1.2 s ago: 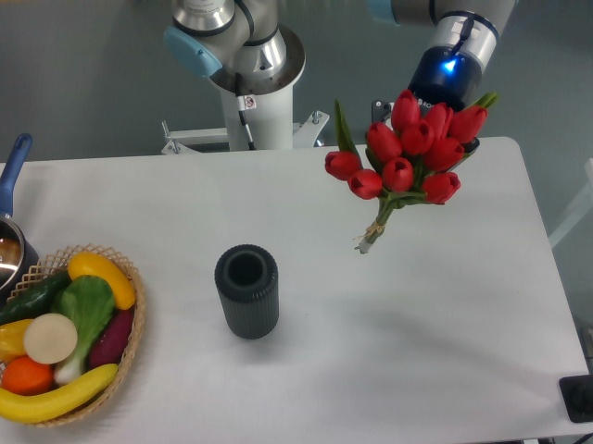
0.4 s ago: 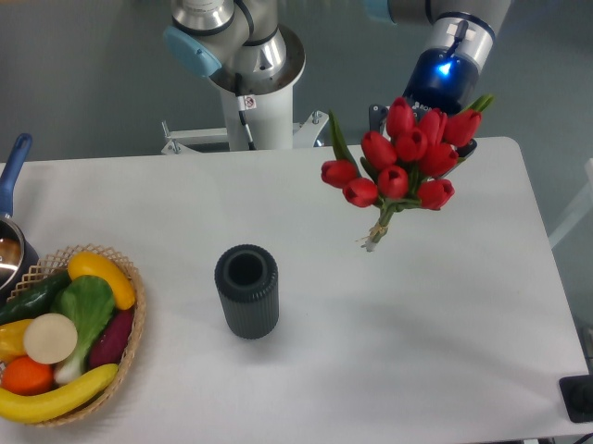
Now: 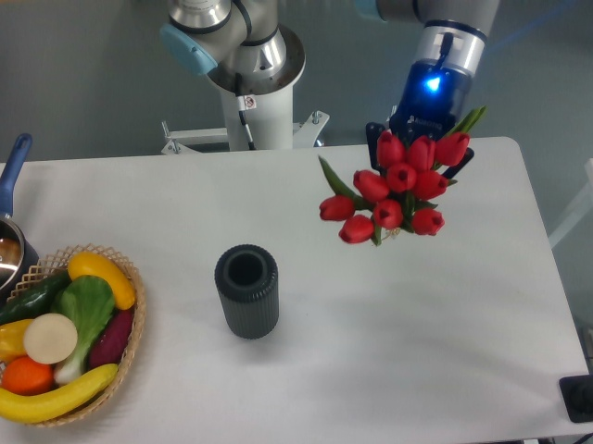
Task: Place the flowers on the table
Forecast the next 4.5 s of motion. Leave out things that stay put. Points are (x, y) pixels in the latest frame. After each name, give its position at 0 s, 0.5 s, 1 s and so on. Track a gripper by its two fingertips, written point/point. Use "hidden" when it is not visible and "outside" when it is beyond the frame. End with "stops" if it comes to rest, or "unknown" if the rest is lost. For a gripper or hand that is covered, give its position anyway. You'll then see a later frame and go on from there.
red tulip bouquet: (397, 185) (386, 212) (387, 234) (387, 253) (383, 266) (386, 279) (390, 286) stops
gripper: (409, 218)/(383, 210) (409, 221)/(386, 216) (414, 224)/(394, 217) (412, 247)/(395, 239) (403, 264)/(387, 254) (410, 271)/(383, 255) (445, 270)/(397, 247) (492, 223)/(431, 210) (505, 159)/(449, 140) (515, 120)/(469, 97)

